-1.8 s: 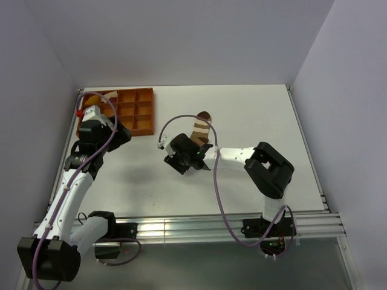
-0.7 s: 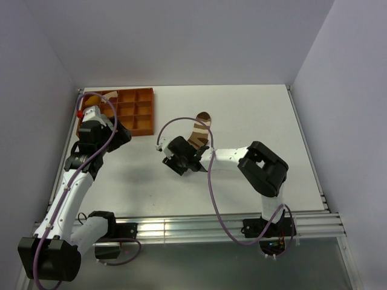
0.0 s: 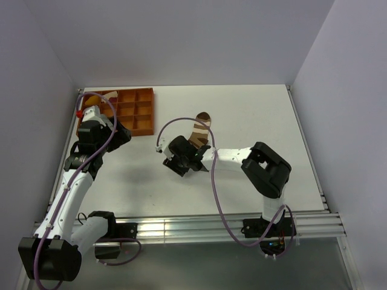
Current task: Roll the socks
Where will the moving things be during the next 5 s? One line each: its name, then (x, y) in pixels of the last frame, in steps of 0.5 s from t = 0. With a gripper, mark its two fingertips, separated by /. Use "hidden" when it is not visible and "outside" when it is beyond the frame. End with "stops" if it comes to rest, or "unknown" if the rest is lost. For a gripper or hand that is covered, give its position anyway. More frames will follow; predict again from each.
robot's left gripper: (113, 141)/(129, 132) (114, 141)/(130, 132) (121, 144)/(137, 135) (133, 153)/(146, 144) (148, 160)/(159, 152) (161, 163)/(164, 161) (163, 168)/(165, 167) (163, 166)/(165, 165) (165, 164)/(167, 162) (166, 164)/(168, 163) (168, 161)/(169, 160)
robot's right gripper: (176, 171)/(181, 163) (177, 166)/(178, 165) (173, 168)/(174, 168) stops

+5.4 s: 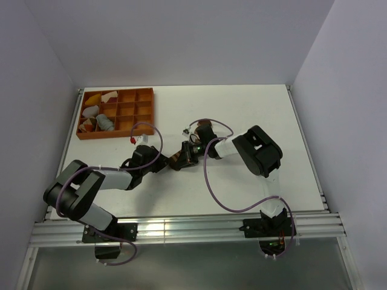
brown striped sock: (191, 146) (192, 146) (194, 144) (195, 144) (195, 144) (195, 144) (196, 143) (198, 141) stops
robot's left gripper: (169, 160)/(170, 160) (172, 158)/(173, 157) (172, 158)/(173, 157) (172, 158)/(173, 157) (172, 158)/(173, 158) (173, 158)/(173, 158) (173, 158)/(173, 158) (171, 157)/(173, 156) (166, 163)/(174, 158) (169, 159)/(174, 155) (174, 156)/(178, 152)
robot's right gripper: (175, 167)/(175, 167) (174, 167)/(176, 167) (180, 159)/(186, 158) (177, 168)/(184, 163) (174, 166)/(181, 161) (173, 167)/(179, 162) (176, 165)/(176, 165) (182, 161)/(182, 161) stops

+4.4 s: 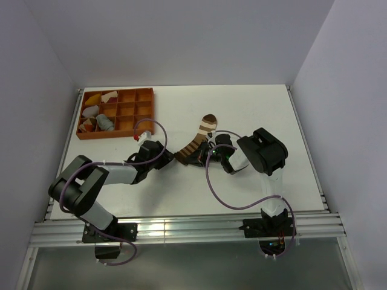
robot's left gripper: (169, 159)/(174, 155) (173, 156)/(178, 153) (177, 154)/(179, 152) (178, 153)/(178, 153) (177, 153)/(177, 153) (178, 153)/(178, 153) (179, 153)/(179, 153) (179, 153)/(179, 153) (177, 152)/(177, 152) (175, 152)/(176, 151) (164, 148)/(171, 144)
robot's right gripper: (184, 160)/(184, 160) (184, 160)/(184, 160) (184, 160)/(184, 160) (185, 157)/(187, 159) (183, 159)/(189, 156) (181, 164)/(188, 157) (177, 165)/(183, 158) (179, 163)/(182, 159) (180, 160)/(180, 160) (181, 159)/(181, 159) (185, 161)/(185, 161)

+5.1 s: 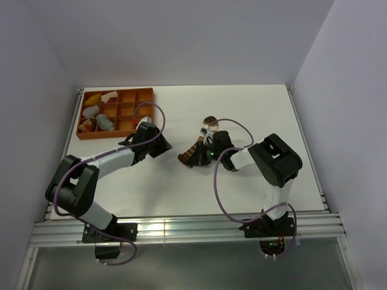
robot's left gripper: (165, 150)/(171, 146) (176, 159)/(181, 156) (181, 160)/(184, 159) (184, 159)/(185, 159) (183, 159)/(184, 159) (182, 158)/(183, 158) stops
robot's right gripper: (186, 163)/(186, 163) (187, 165)/(187, 165) (188, 165)/(188, 165) (191, 156)/(194, 157) (207, 148)/(213, 149) (201, 135)/(207, 136) (204, 143)/(210, 142) (191, 166)/(197, 161) (184, 169)/(190, 162) (185, 167)/(188, 163) (186, 164)/(186, 164)

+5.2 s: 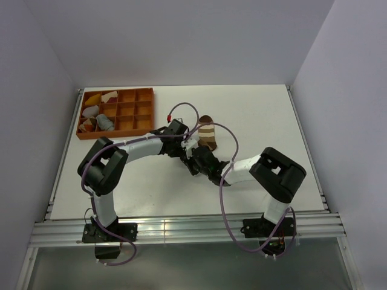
robot's left gripper: (182, 155)/(183, 155) (170, 152)/(182, 148) (176, 155)/(185, 151) (180, 157)/(187, 155) (184, 158)/(190, 156) (188, 157)/(189, 157) (188, 158)/(188, 158) (187, 157)/(187, 157) (187, 157)/(187, 157) (179, 156)/(184, 155) (173, 153)/(181, 149)
robot's right gripper: (187, 163)/(187, 163) (191, 161)/(191, 161) (192, 162)/(192, 162) (194, 162)/(194, 162) (194, 163)/(194, 163) (195, 161)/(195, 161) (193, 156)/(198, 155) (189, 164)/(195, 159) (189, 165)/(192, 162) (190, 163)/(190, 163) (190, 161)/(190, 161)

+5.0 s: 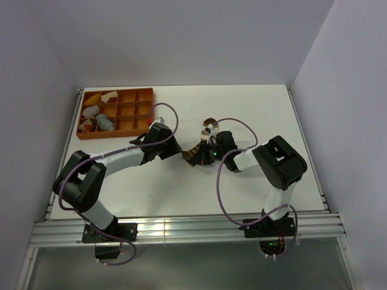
robot's left gripper: (174, 153)/(181, 150) (180, 156)/(186, 153) (182, 158)/(188, 155) (181, 158)/(189, 154) (185, 155)/(192, 152) (187, 155)/(187, 155) stops
robot's right gripper: (190, 161)/(190, 161) (192, 161)/(192, 161) (193, 161)/(193, 161) (193, 161)/(193, 161) (193, 161)/(193, 161) (193, 161)/(193, 161) (195, 154)/(200, 154) (188, 164)/(196, 159) (187, 169)/(194, 163) (186, 168)/(193, 163) (183, 166)/(192, 158)

